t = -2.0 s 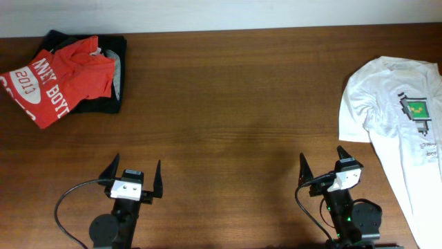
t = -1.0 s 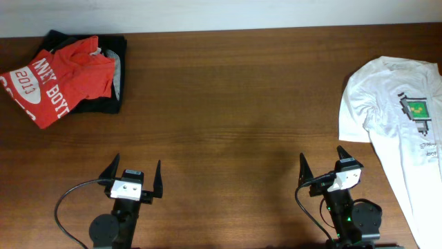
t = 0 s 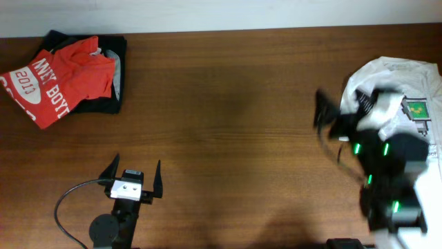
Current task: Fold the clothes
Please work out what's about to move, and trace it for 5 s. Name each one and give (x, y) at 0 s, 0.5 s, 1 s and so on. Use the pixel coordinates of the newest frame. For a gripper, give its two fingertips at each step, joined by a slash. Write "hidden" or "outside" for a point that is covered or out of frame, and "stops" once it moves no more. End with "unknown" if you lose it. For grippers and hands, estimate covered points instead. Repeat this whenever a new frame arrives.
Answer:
white T-shirt with robot print: (405, 133) (405, 133) (405, 133) (405, 133) (365, 136) (278, 143) stops
robot's left gripper: (120, 155)/(158, 162) (120, 156)/(157, 162) (120, 155)/(157, 162) (120, 156)/(157, 162) (120, 156)/(157, 162) (120, 156)/(158, 162) (120, 156)/(158, 162) (120, 156)/(158, 162) (158, 157)/(189, 183) (147, 136)/(176, 138) (163, 151)/(188, 156)
robot's right gripper: (319, 93)/(356, 90) (364, 84)/(390, 87) (335, 99)/(356, 100) (331, 112)/(348, 111) (267, 113)/(267, 113) (202, 97)/(230, 85) (289, 85)/(316, 91) (324, 129)/(359, 145) (322, 166)/(354, 189) (318, 166)/(351, 186) (318, 167)/(350, 186)

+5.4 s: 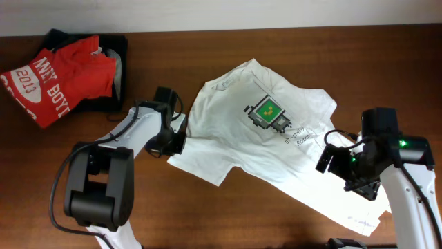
white T-shirt with robot print: (278, 143) (246, 146) (233, 147) (230, 142) (248, 140) (262, 142) (263, 145) (265, 150) (271, 157) (276, 157) (275, 160)
robot's left gripper: (172, 153)/(172, 153) (119, 151)/(119, 151) (125, 149)/(125, 149) (125, 149)/(125, 149) (94, 130)/(94, 130) (166, 171)/(195, 169) (179, 177)/(193, 175) (181, 164)/(181, 164) (155, 156)/(191, 155) (176, 188)/(201, 186) (186, 191)/(186, 191)
robot's right gripper: (317, 167)/(350, 186) (323, 166)/(355, 187) (301, 203)/(323, 220) (310, 214)/(310, 214) (367, 133)/(367, 133) (368, 131)/(368, 131) (369, 131)/(369, 131) (369, 130)/(369, 130) (378, 131)/(378, 131) stops

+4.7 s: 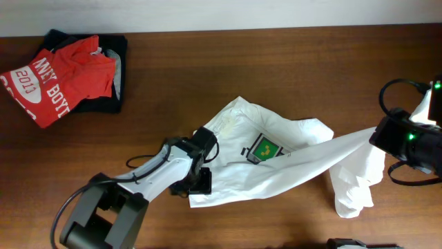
white T-shirt with robot print: (278, 158) (274, 161) (239, 141) (233, 121) (233, 121) (233, 121) (231, 122) (230, 122) (230, 122) (230, 122) (246, 132)
robot's left gripper: (182, 191)/(204, 191) (178, 176)/(178, 176) (137, 50)/(137, 50) (124, 109)/(163, 104) (133, 155)/(167, 147) (121, 151)/(149, 141) (147, 146)/(147, 146) (137, 125)/(145, 123) (131, 137)/(158, 130) (131, 137)/(158, 130) (139, 141)/(162, 135)
robot's right gripper: (381, 130)/(381, 130) (375, 130)/(375, 131) (349, 59)/(351, 60) (323, 105)/(360, 118) (311, 154)/(345, 167) (305, 149)/(336, 161) (304, 147)/(336, 159) (307, 149)/(338, 162) (308, 161)/(327, 170) (312, 167)/(329, 177) (347, 178)/(347, 178)

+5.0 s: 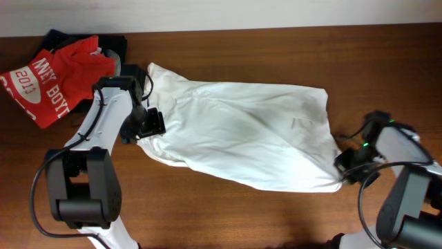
white T-shirt with robot print: (244, 131) (263, 134) (266, 134) (269, 132) (273, 130) (273, 129) (272, 127) (271, 126) (271, 126) (266, 130) (257, 136)
robot's left gripper: (137, 140)/(160, 133) (163, 178)/(188, 174) (182, 160)/(182, 160) (187, 98)/(188, 98) (182, 128)/(204, 124) (226, 116)/(226, 116) (210, 126)/(230, 124) (204, 119)/(222, 121) (220, 117)/(234, 119) (216, 146)/(216, 146) (233, 195)/(241, 200)
robot's right gripper: (340, 181)/(341, 182) (348, 150)/(373, 175) stops

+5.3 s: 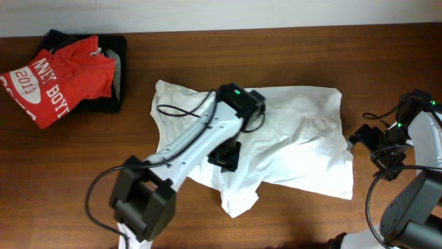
white T-shirt with robot print: (252, 140) (252, 140) (252, 140) (225, 149) (225, 149) (225, 149) (221, 151) (221, 153) (221, 152) (223, 150) (225, 146)
robot's left gripper: (202, 166)/(223, 173) (166, 145)/(166, 145) (164, 147)/(164, 147) (119, 129)/(126, 126) (165, 158)/(200, 160) (183, 226)/(214, 223) (192, 215)/(192, 215) (189, 193)/(206, 195) (176, 205)/(176, 205) (200, 188)/(200, 188) (212, 165)/(214, 165)
robot's right gripper: (348, 149)/(373, 175) (348, 149)/(373, 175) (343, 145)/(366, 172) (298, 141)/(328, 154) (302, 135)/(334, 147) (303, 134)/(334, 146) (303, 136)/(335, 147) stops

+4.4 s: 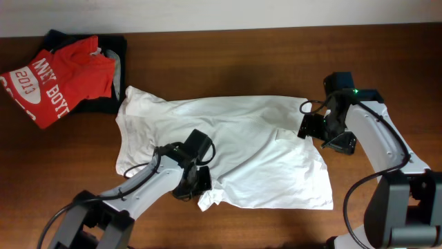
robot's left gripper: (199, 191)/(199, 191) (211, 172)/(211, 172) (207, 151)/(218, 151) (213, 179)/(213, 179) (214, 171)/(214, 171) (199, 182)/(199, 182) (210, 174)/(210, 174) (212, 170)/(212, 170) (192, 185)/(197, 185) (193, 179)/(211, 173) (203, 174)/(207, 173)

